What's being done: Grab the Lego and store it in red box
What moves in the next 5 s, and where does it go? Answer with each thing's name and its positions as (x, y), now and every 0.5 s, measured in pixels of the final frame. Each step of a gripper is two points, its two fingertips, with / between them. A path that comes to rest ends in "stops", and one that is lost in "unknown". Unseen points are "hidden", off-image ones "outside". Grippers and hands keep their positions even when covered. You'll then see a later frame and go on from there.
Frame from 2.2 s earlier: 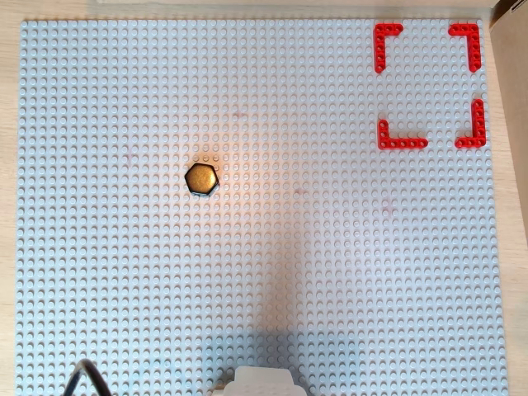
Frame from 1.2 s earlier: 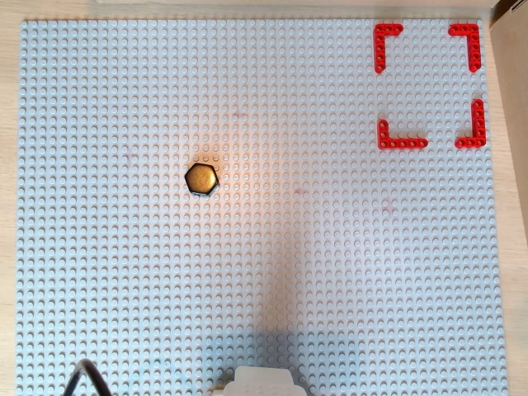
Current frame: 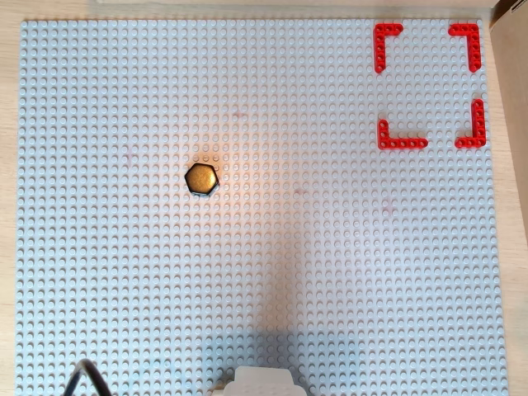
white robot gripper: outside outside outside (183, 279)/(161, 287) (182, 183)/(123, 203) (213, 174)/(164, 188) (217, 186)/(173, 198) (200, 199)/(160, 210) (199, 195)/(162, 206) (193, 194)/(159, 204) (187, 200)/(155, 211)

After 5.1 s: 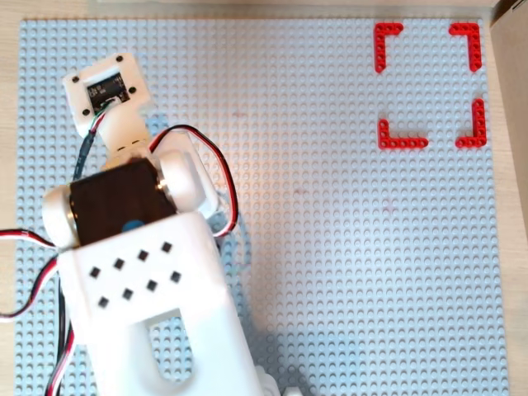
white robot gripper: (186, 201)/(154, 212) (210, 247)/(178, 258) (224, 262)/(193, 271) (223, 269)/(193, 279) (215, 273)/(186, 284) (210, 258)/(180, 270) (207, 231)/(175, 243) (244, 176)/(204, 186) (396, 150)/(352, 148) (442, 106)/(404, 101) (442, 111)/(406, 105)

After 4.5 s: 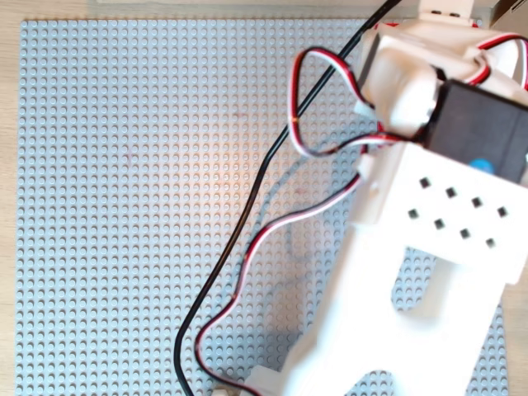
white robot gripper: (442, 106)/(404, 101) (442, 111)/(406, 105) (442, 116)/(409, 109) (435, 125)/(398, 117) (417, 141)/(368, 132) (400, 158)/(338, 147) (354, 177)/(271, 161) (333, 284)/(237, 264) outside outside outside

